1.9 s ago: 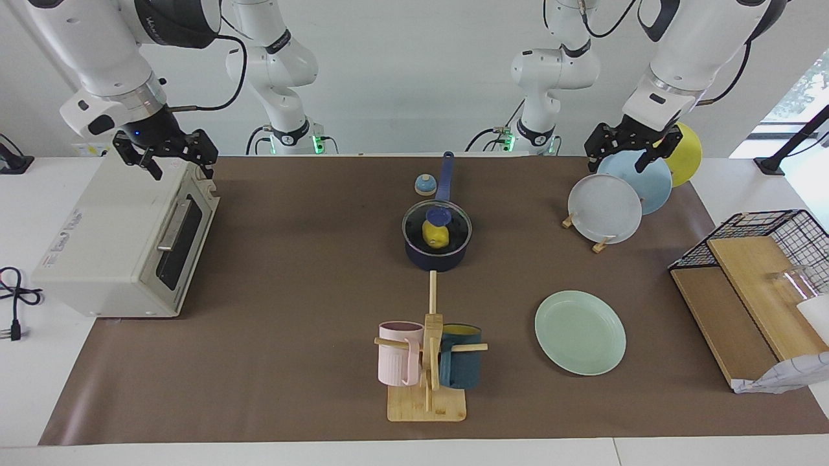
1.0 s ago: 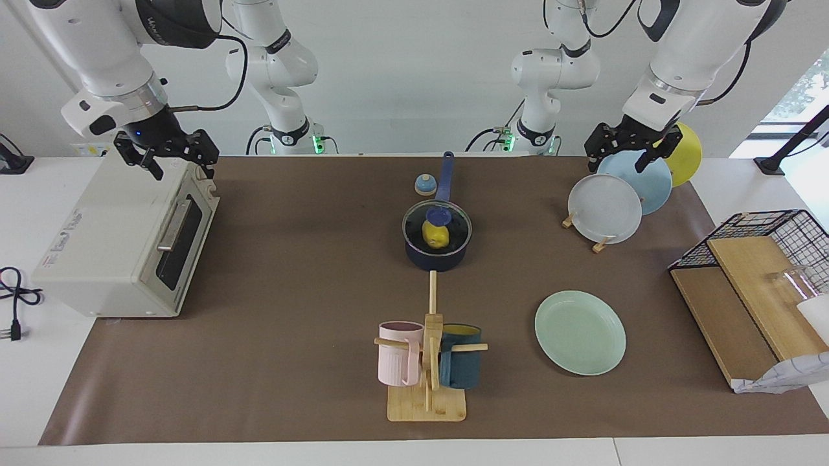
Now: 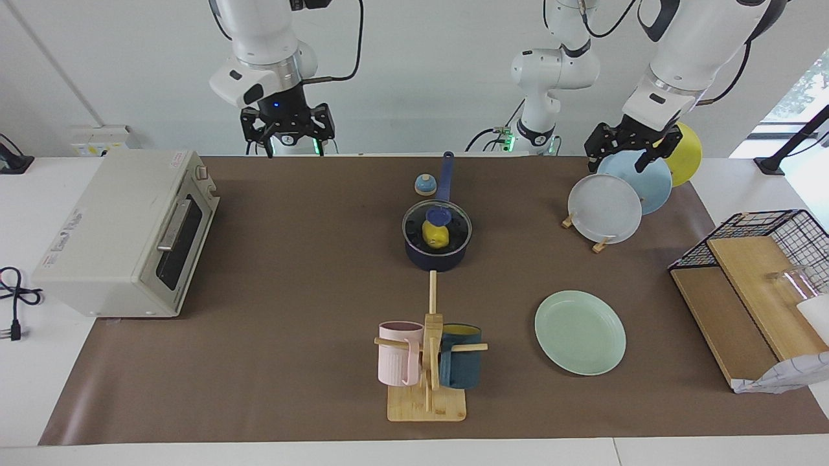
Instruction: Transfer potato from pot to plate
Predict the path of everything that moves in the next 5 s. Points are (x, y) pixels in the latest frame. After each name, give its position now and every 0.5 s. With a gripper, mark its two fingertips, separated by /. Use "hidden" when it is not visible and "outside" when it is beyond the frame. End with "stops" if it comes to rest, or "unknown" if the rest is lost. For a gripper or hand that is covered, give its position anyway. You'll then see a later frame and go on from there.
glass lid with blue knob: (437, 227) (437, 227) (437, 227) (437, 227) (437, 227) (437, 227) (416, 231) (392, 236) (366, 241) (298, 265) (280, 268)
robot's left gripper: (595, 168)/(639, 168) (595, 168)/(639, 168) (595, 168)/(639, 168) (595, 168)/(639, 168) (595, 168)/(639, 168) (595, 168)/(639, 168) (595, 168)/(639, 168) (595, 168)/(639, 168) (588, 169)/(632, 169) (497, 214)/(537, 211) (446, 249)/(482, 245)
robot's right gripper: (274, 155)/(321, 153) (363, 174)/(405, 174) (400, 191)/(439, 190) (405, 207)/(444, 206) (419, 220)/(456, 218) (422, 223)/(458, 221) (428, 225)/(452, 224) (422, 219)/(447, 219) (357, 235)/(385, 233) (282, 262)/(310, 259) (266, 265)/(292, 262)

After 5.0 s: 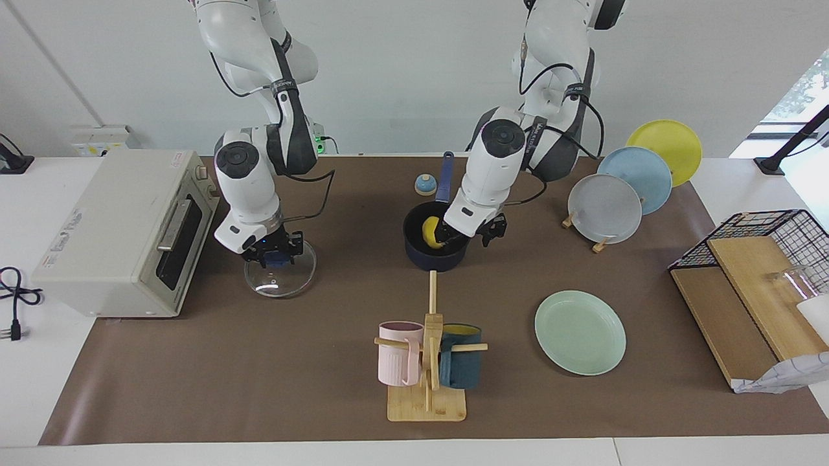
yellow potato: (435, 233) (435, 233) (436, 233) (436, 234) (437, 234) (438, 234) (448, 226) (527, 230) (585, 277) (590, 320) (588, 327)
robot's left gripper: (446, 249)/(482, 245) (436, 243)/(471, 238) (427, 240)/(461, 234) (425, 239)/(458, 233) (421, 239)/(453, 234) (426, 240)/(446, 237) (433, 234)/(454, 230) (518, 229)/(542, 225) (584, 281)/(608, 279) (584, 325)/(608, 324) (582, 330)/(606, 329)
robot's right gripper: (266, 265)/(292, 261) (272, 260)/(296, 257) (259, 254)/(296, 250) (206, 191)/(250, 190) (188, 193)/(234, 193) (179, 190)/(226, 191) (180, 181)/(227, 182) (178, 184)/(224, 185) (175, 179)/(222, 181) stops

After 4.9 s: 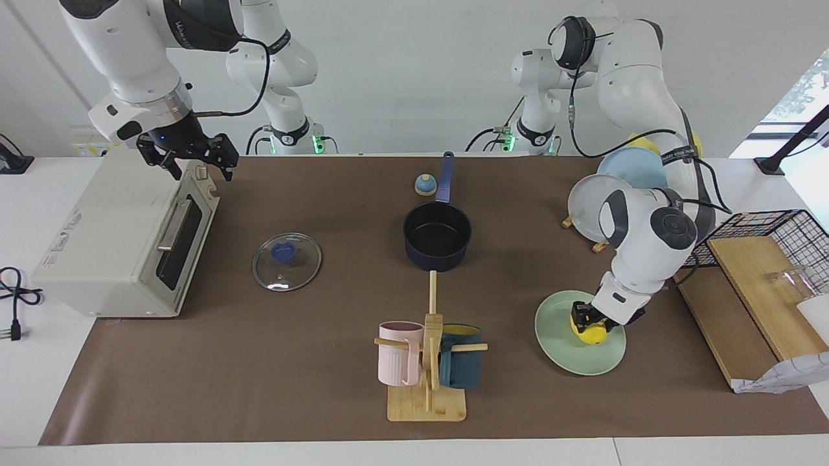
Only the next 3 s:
robot's left gripper: (583, 330)/(606, 329) (579, 329)/(617, 327) (610, 288)/(653, 285) (629, 199)/(675, 195) (620, 188)/(664, 185) stops

